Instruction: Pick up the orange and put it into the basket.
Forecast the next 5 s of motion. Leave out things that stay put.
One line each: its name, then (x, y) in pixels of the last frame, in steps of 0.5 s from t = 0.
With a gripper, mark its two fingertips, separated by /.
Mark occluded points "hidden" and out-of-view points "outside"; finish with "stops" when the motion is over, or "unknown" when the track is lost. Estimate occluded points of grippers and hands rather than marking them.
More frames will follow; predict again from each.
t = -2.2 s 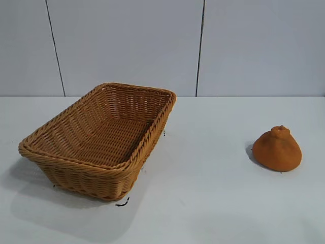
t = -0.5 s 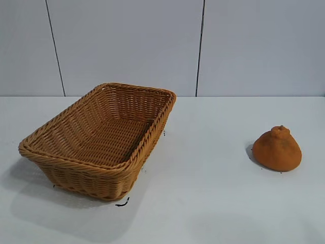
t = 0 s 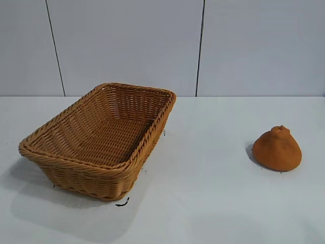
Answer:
brown wicker basket: (99, 141) (99, 141) (99, 141) (99, 141) (99, 141) (99, 141) (99, 141) (99, 141) (99, 142) (107, 137) (106, 112)
left gripper: outside outside (51, 48)/(0, 81) (56, 59)/(0, 99) (65, 91)/(4, 141) (71, 120)/(15, 171) (73, 140)/(29, 185) (74, 160)/(43, 200) (65, 175)/(61, 190) (68, 162)/(65, 175) (47, 126)/(38, 132)

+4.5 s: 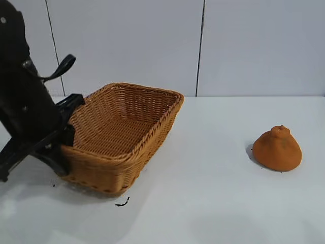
brown wicker basket: (108, 137) (106, 111) (107, 108) (120, 138) (135, 154) stops
left gripper: (69, 162)/(65, 175) (46, 124)/(36, 130) (39, 111)/(26, 111) (58, 135)/(46, 133) (79, 147)/(55, 147) (88, 135)/(39, 141) (65, 104)/(18, 110) (18, 97)/(0, 103) outside outside outside

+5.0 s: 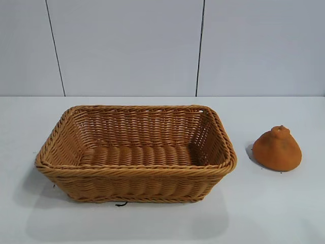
knob-topped orange: (277, 149) (277, 149) (277, 149) (277, 149) (277, 149) (277, 149) (277, 150) (283, 138) (291, 99) (249, 81) (180, 85)
right gripper: outside outside outside outside (292, 74)/(324, 80) (260, 127)/(311, 133) (258, 147)/(303, 153) (275, 142)/(300, 137) (288, 104)/(307, 94) (246, 87)/(266, 76) (177, 93)/(195, 81)

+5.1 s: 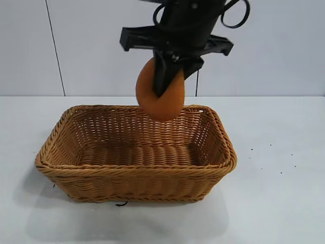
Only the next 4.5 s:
knob-topped orange: (160, 89) (151, 149) (148, 154) stops
right gripper: (158, 97)/(175, 84) (151, 158)/(164, 147) (125, 148)/(171, 140) (181, 117)/(226, 113) (236, 86)/(281, 85) (281, 62)/(324, 63) outside outside outside outside

